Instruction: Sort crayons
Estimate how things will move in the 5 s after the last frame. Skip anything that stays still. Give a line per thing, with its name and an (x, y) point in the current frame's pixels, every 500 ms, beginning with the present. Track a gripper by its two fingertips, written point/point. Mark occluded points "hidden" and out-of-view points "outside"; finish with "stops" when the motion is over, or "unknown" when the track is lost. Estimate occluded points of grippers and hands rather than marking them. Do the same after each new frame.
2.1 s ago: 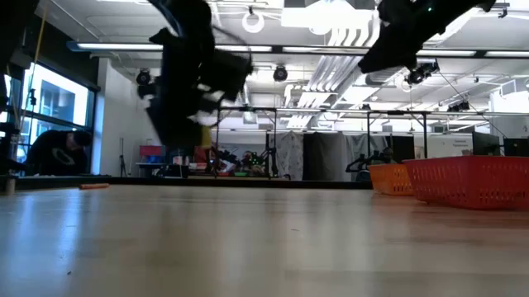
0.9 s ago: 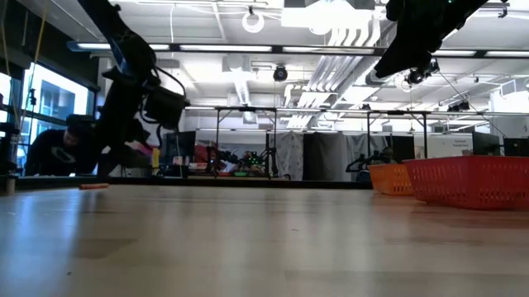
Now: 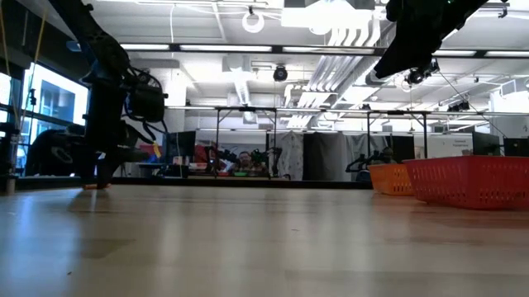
orange crayon: (97, 186) (98, 186) (97, 179) (156, 133) (215, 87) (275, 45) (325, 24) (334, 17) (344, 19) (351, 18) (353, 14)
robot's left gripper: (90, 189)/(101, 193) (89, 191)/(90, 191) (98, 178)/(98, 178) (151, 145)/(151, 145) (233, 71)/(233, 70) (273, 51)/(273, 51) (330, 31)/(330, 31) (336, 25)/(336, 25) (345, 27)/(345, 27) (354, 28)/(354, 28) (356, 23)/(356, 23)
robot's right gripper: (375, 71)/(376, 76) (375, 71)/(376, 76) (375, 71)/(376, 76) (377, 74)/(379, 79) (378, 70)/(380, 75) (346, 32)/(347, 40) (348, 24)/(348, 34) (351, 6)/(348, 17) outside/(349, 12) (352, 0)/(349, 12) (350, 6)/(348, 17)

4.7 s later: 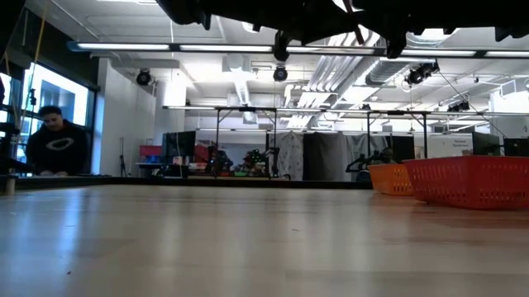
orange crayon: (352, 17) (354, 12) (356, 7) (357, 7) (357, 7) (356, 9) (417, 83) (473, 143) (473, 153) hidden hidden
robot's left gripper: (355, 26)/(355, 26) (358, 20)/(358, 20) (360, 12)/(360, 12) (361, 12)/(361, 12) (360, 12)/(362, 11) (358, 13)/(367, 3) (357, 23)/(367, 13) (356, 25)/(366, 15) (356, 26)/(366, 16) (355, 33)/(365, 23) (355, 35)/(365, 26)
robot's right gripper: (352, 3)/(348, 14) (351, 6)/(348, 17) (351, 3)/(348, 15) (350, 8)/(350, 9) (350, 6)/(350, 6) (349, 10)/(349, 10) (417, 83)/(417, 83) (467, 148)/(467, 148) (469, 159)/(469, 159) (462, 152)/(462, 157) (439, 63)/(430, 72)

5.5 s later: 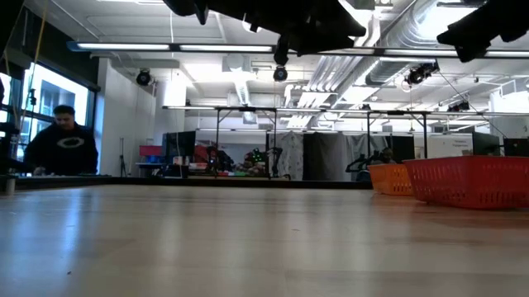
robot's left gripper: (354, 43)/(364, 34) (354, 42)/(364, 33) (354, 43)/(364, 34) (354, 43)/(364, 34) (356, 42)/(366, 33) (349, 81)/(354, 73) (267, 63)/(264, 52) (162, 41)/(151, 30) (137, 40)/(124, 30) (122, 41)/(108, 31) (121, 58)/(107, 49)
robot's right gripper: (446, 33)/(438, 40) (438, 31)/(429, 40) (434, 45)/(425, 54) (434, 68)/(426, 76) stops

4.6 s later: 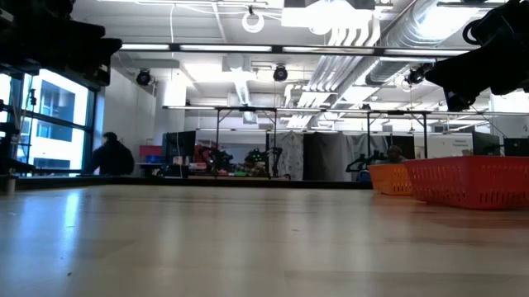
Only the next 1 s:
robot's left gripper: (121, 43)/(106, 34) (119, 57)/(105, 48) (118, 56)/(102, 47)

